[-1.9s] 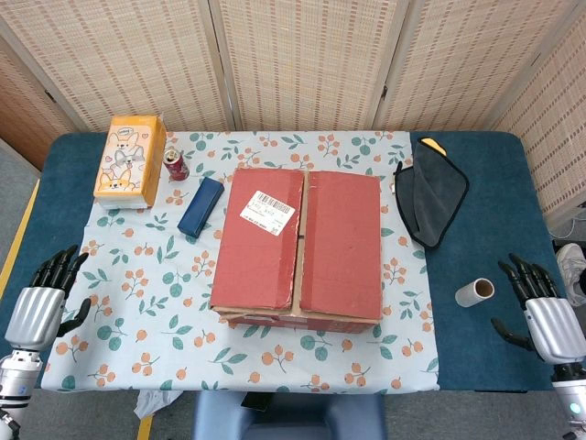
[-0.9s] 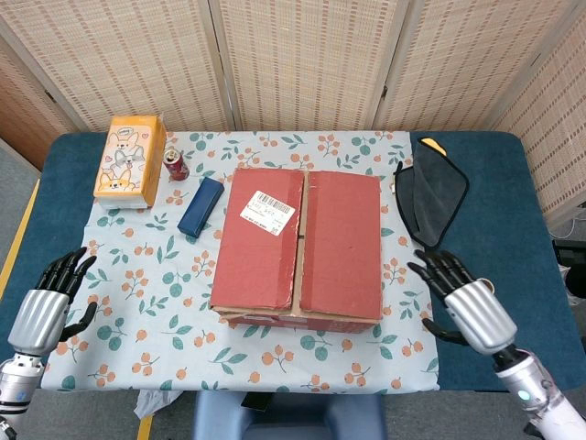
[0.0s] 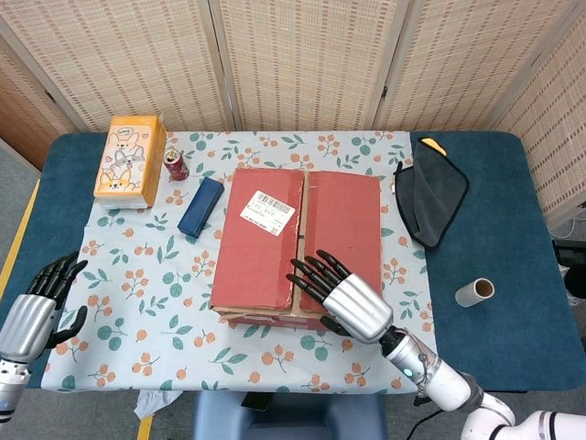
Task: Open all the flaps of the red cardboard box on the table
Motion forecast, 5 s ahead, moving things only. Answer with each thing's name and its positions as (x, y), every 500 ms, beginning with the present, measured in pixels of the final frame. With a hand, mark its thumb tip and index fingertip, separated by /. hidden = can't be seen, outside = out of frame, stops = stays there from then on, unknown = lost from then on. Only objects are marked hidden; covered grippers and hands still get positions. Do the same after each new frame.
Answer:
left robot hand: (84, 307)/(87, 262) (74, 309)/(74, 262) (73, 308)/(72, 262) (76, 310)/(76, 264) (82, 312)/(84, 266) (94, 314)/(98, 269) (175, 318)/(186, 261) (238, 316)/(261, 263) (268, 314)/(293, 265) (280, 311)/(306, 261) (276, 304)/(306, 249)
right robot hand: (321, 319)/(287, 276) (303, 311)/(267, 267) (318, 297)/(288, 254) (390, 303)/(379, 257) (452, 322)/(457, 272) (466, 324)/(478, 270) (487, 329)/(502, 273) (504, 333)/(520, 275) (528, 337)/(550, 279) (540, 340)/(565, 282) (541, 343)/(567, 284)

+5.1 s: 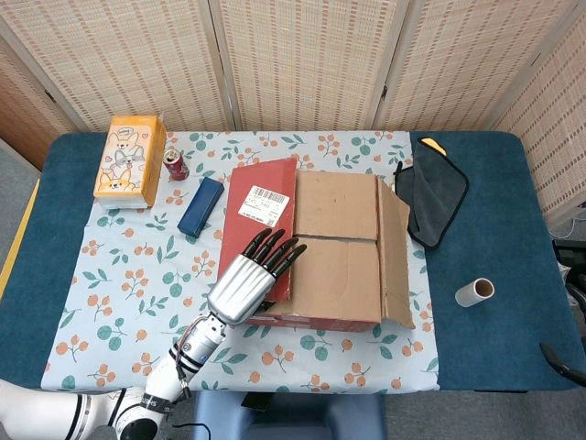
left robot hand: (275, 302)/(306, 247) (263, 293)/(293, 238) (245, 271)/(265, 224) (195, 262)/(206, 212) (152, 267)/(156, 216) (120, 300)/(122, 247) (104, 300)/(104, 247) (92, 299)/(88, 246) (89, 297)/(83, 244) (86, 296)/(79, 242) (78, 293)/(68, 239)
right robot hand: (541, 344)/(567, 285) (537, 344)/(560, 285) (534, 346)/(556, 288) (531, 346)/(551, 288) (509, 338)/(522, 279) (461, 305)/(460, 245) (373, 252)/(361, 193) (342, 241)/(328, 188) (340, 231)/(327, 172) (341, 202)/(331, 136) (336, 156)/(336, 93)

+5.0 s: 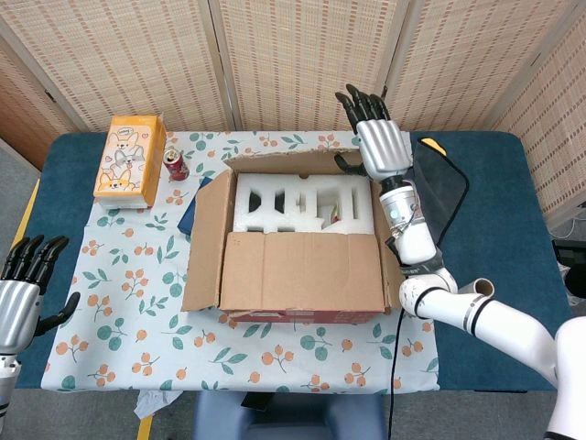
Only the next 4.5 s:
red cardboard box: (299, 239) (299, 229) (299, 243) (299, 243) (299, 243) (299, 243) (299, 243) (299, 243) (299, 243) (299, 257)
left robot hand: (78, 293)/(68, 239) (62, 285)/(49, 231) (57, 286)/(42, 233) (65, 286)/(52, 233) (62, 287)/(49, 233) (60, 286)/(47, 233) (61, 286)/(49, 234) (69, 287)/(57, 236) (77, 288)/(67, 236) (82, 292)/(72, 240)
right robot hand: (336, 156)/(336, 93) (363, 125)/(371, 63) (345, 155)/(346, 95) (357, 214)/(357, 155) (352, 233)/(350, 180) (346, 241)/(342, 188) (343, 249)/(335, 193) (344, 254)/(333, 191) (347, 293)/(329, 214) (377, 381)/(348, 305)

